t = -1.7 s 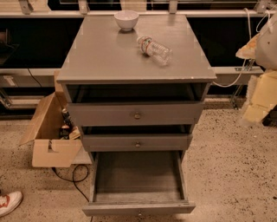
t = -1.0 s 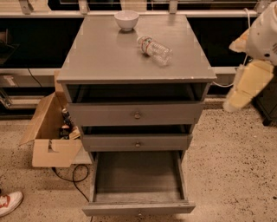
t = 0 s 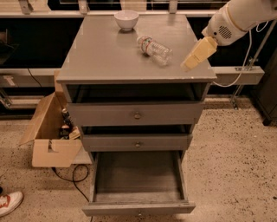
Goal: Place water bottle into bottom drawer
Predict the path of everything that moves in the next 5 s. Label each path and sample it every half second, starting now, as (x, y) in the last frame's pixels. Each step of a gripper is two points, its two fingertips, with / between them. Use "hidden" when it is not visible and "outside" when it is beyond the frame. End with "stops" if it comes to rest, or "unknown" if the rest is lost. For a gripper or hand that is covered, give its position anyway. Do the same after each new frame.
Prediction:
clear plastic water bottle: (155, 50) (155, 50) (155, 50) (155, 50) (155, 50) (153, 50) (146, 51) (146, 49) (148, 43) (150, 48) (151, 53)
robot gripper with yellow fingers: (184, 68)/(202, 33) (175, 67)/(194, 34) (161, 64)/(180, 34) (149, 59)/(168, 32) (143, 56)/(160, 30) (139, 55)/(154, 33) (140, 57)/(151, 43) (142, 55)/(150, 45) (147, 51)/(154, 40) (150, 58)/(157, 45) (153, 65)/(161, 49)

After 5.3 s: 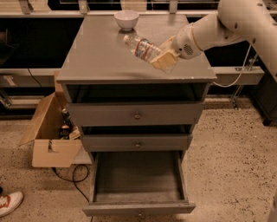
clear plastic water bottle: (151, 53) (152, 71) (158, 98) (153, 123) (151, 127) (150, 139) (148, 158) (146, 165) (144, 169) (143, 174) (142, 181)
robot gripper with yellow fingers: (153, 65)/(161, 49) (156, 82)/(163, 65) (162, 110)/(168, 91) (157, 134)/(163, 116) (156, 137)/(161, 120) (155, 148)/(159, 132) (152, 166)/(156, 151) (150, 173)/(154, 159) (148, 177)/(152, 164) (146, 182)/(151, 169) (145, 188)/(149, 177)

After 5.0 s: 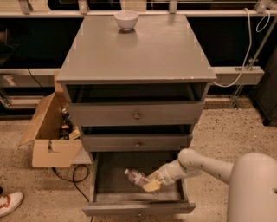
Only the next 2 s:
robot gripper with yellow fingers: (145, 188)/(149, 177) (143, 189)/(148, 178) (142, 189)/(146, 180) (144, 189)/(152, 174) (147, 188)/(158, 168)

